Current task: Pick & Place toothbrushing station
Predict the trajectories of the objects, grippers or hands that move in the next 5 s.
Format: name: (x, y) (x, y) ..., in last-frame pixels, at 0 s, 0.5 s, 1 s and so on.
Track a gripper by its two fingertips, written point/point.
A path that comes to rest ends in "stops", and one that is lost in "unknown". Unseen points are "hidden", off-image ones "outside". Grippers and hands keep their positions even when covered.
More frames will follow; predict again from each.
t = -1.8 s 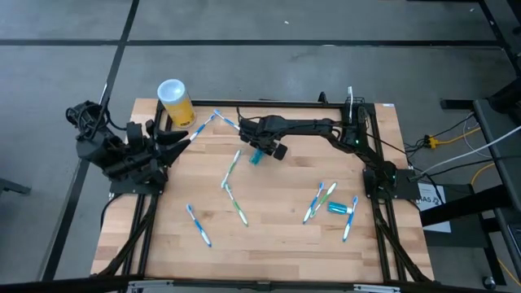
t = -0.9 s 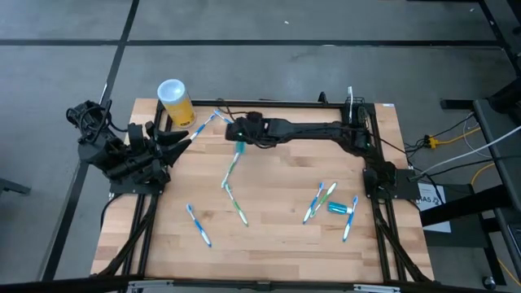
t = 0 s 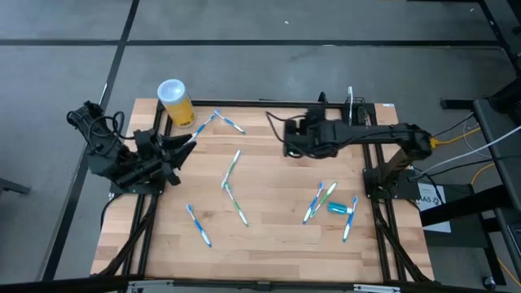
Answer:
robot's left gripper: (192, 136)/(196, 142) (201, 152)/(204, 157) (202, 154)/(205, 159) (197, 146)/(199, 150) (193, 142)/(195, 146) (189, 137)/(191, 141) (188, 135)/(190, 138) (189, 134)/(191, 138) (191, 139)/(193, 141) (191, 139)/(193, 142) (199, 152)/(201, 155)
robot's right gripper: (307, 118)/(313, 119) (345, 116)/(350, 119) (361, 102)/(364, 106) (367, 95)/(371, 98) (365, 95)/(369, 98) (369, 99)/(373, 102) (371, 97)/(375, 100) (371, 98)/(375, 101) (368, 98)/(372, 101) (351, 98)/(355, 101) (319, 124)/(324, 124)

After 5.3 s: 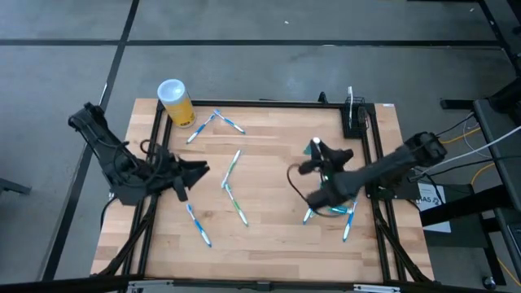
teal toothpaste tube: (311, 146) (310, 173) (309, 168) (274, 153) (272, 127) hidden hidden hidden hidden hidden hidden
robot's left gripper: (208, 164)/(210, 168) (226, 179)/(229, 185) (239, 182)/(242, 189) (237, 180)/(239, 187) (223, 171)/(226, 177) (212, 155)/(215, 160) (207, 150)/(210, 156) (200, 146)/(202, 150) (202, 146)/(205, 149) stops
robot's right gripper: (312, 141)/(317, 140) (313, 166)/(316, 164) (310, 162)/(314, 159) (268, 148)/(272, 144) (263, 122)/(266, 119) (297, 85)/(301, 85) (338, 81)/(343, 83) (364, 98)/(368, 101) (375, 94)/(379, 97) (372, 96)/(375, 100) (371, 98)/(374, 101)

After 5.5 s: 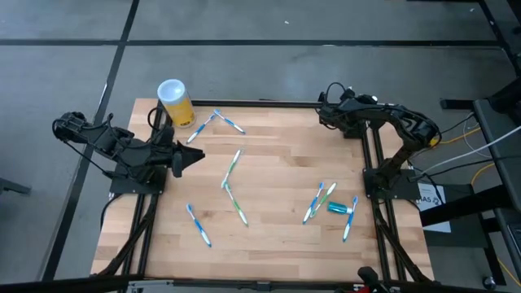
teal toothpaste tube: (339, 208) (339, 208) (339, 208) (339, 208) (339, 208) (339, 208) (339, 208) (339, 208) (339, 208) (330, 201) hidden
green and white toothbrush: (324, 199) (324, 199) (324, 199) (324, 199) (324, 199) (324, 199) (324, 199) (324, 199) (324, 199) (317, 195) (315, 193)
robot's left gripper: (203, 152)/(205, 155) (203, 154)/(205, 157) (203, 156)/(205, 159) (203, 156)/(205, 159) (203, 157)/(205, 161) (204, 154)/(206, 158) (212, 164)/(215, 169) (218, 175)/(221, 180) (219, 173)/(221, 178) stops
robot's right gripper: (373, 98)/(376, 101) (369, 102)/(373, 105) (363, 100)/(368, 104) (360, 99)/(366, 103) (351, 102)/(356, 104) (304, 152)/(309, 150) (318, 233)/(322, 229) (348, 217)/(353, 213) (354, 212)/(359, 209) (333, 211)/(338, 209) (306, 193)/(309, 192)

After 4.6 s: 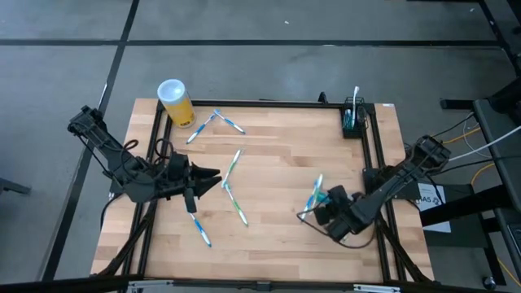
teal toothpaste tube: (328, 199) hidden (329, 198) (329, 198) (323, 197) (279, 180) (257, 171) stops
blue and white toothbrush: (309, 201) (309, 202) (309, 201) (309, 201) (305, 199) (263, 189) (243, 184) stops
green and white toothbrush: (316, 194) (315, 193) (315, 193) (315, 193) (311, 192) (268, 180) (246, 175) stops
robot's left gripper: (220, 172)/(222, 177) (220, 170)/(222, 176) (221, 177)/(222, 183) (214, 185)/(214, 192) (205, 177)/(204, 184) (204, 172)/(204, 179) (211, 166)/(215, 174) (241, 174)/(244, 185) (250, 173)/(252, 182) (252, 165)/(253, 174) (252, 171)/(254, 179)
robot's right gripper: (328, 206)/(332, 205) (306, 193)/(309, 192) (333, 204)/(336, 204) (340, 203)/(343, 203) (336, 204)/(338, 204) (302, 175)/(304, 175) (287, 180)/(289, 179) (291, 187)/(293, 187) (294, 197)/(296, 196) stops

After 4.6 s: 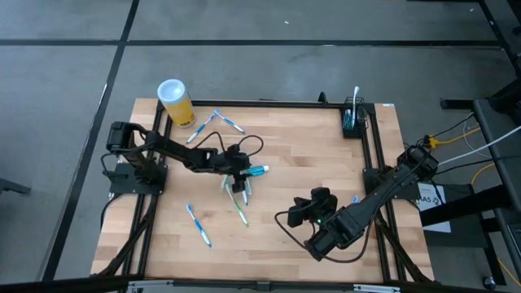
teal toothpaste tube: (256, 171) (258, 169) (260, 166) (259, 168) (257, 169) (256, 170) (252, 176) (252, 177) (250, 178) (248, 179) (247, 181)
robot's left gripper: (252, 165)/(253, 174) (253, 170)/(255, 179) (255, 175)/(255, 175) (259, 168)/(264, 174) (256, 159)/(263, 163) (255, 166)/(262, 171) (252, 175)/(257, 183) (255, 173)/(261, 180) (256, 168)/(261, 173) (250, 171)/(256, 178) (244, 175)/(251, 181)

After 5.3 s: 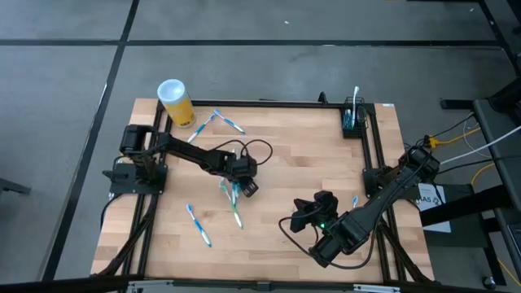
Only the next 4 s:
teal toothpaste tube: (246, 183) (252, 190) (256, 185) (260, 181) (258, 191) (253, 186) stops
robot's left gripper: (245, 180)/(248, 183) (255, 185)/(257, 187) (263, 181)/(263, 181) (263, 177)/(263, 178) (262, 187)/(262, 188) (257, 181)/(257, 182) (258, 182)/(258, 183) (258, 180)/(258, 181) (254, 178)/(255, 183)
robot's right gripper: (294, 201)/(296, 200) (294, 199)/(296, 199) (292, 195)/(294, 194) (278, 192)/(282, 192) (265, 186)/(271, 187) (263, 183)/(269, 184) (261, 179)/(267, 180) (260, 177)/(264, 177) (261, 168)/(265, 168)

